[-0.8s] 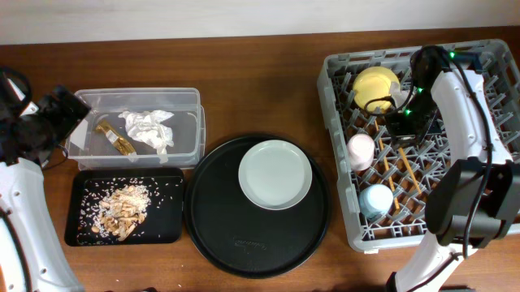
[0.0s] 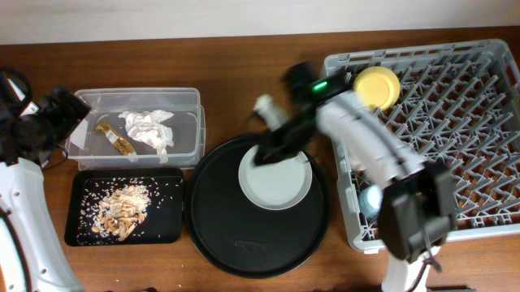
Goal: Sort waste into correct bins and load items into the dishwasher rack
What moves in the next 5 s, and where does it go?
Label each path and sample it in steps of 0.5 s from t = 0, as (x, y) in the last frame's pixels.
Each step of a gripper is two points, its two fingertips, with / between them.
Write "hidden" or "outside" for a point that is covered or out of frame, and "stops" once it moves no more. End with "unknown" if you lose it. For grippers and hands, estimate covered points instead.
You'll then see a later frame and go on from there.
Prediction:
pale grey plate: (275, 174) (275, 174) (281, 181) (337, 152) (394, 123) (416, 121) (417, 127) stops
robot's left gripper: (52, 139)/(82, 103) (52, 139)/(82, 103) (52, 139)/(82, 103) (52, 139)/(82, 103) (52, 139)/(82, 103) (52, 139)/(82, 103) (52, 139)/(82, 103) (52, 139)/(82, 103) (51, 139)/(81, 102) (51, 139)/(81, 102) (108, 118)/(150, 93)
robot's right gripper: (260, 162)/(268, 160) (245, 194)/(252, 190) (249, 197)/(250, 197) (414, 110)/(414, 110) (426, 107)/(426, 107) (406, 116)/(421, 110) (376, 70)/(414, 67) (421, 142)/(498, 107) (349, 181)/(391, 167) (361, 178)/(402, 175) (361, 178)/(402, 175)

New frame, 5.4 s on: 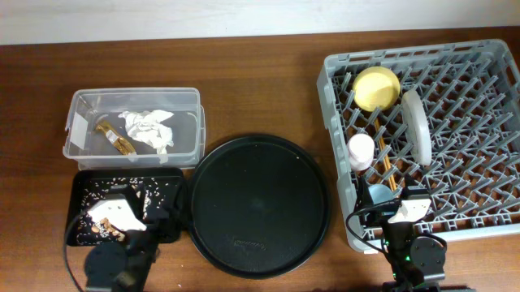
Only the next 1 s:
robot's left gripper: (143, 185)/(182, 179) (143, 184)/(187, 188) (145, 183)/(189, 189)

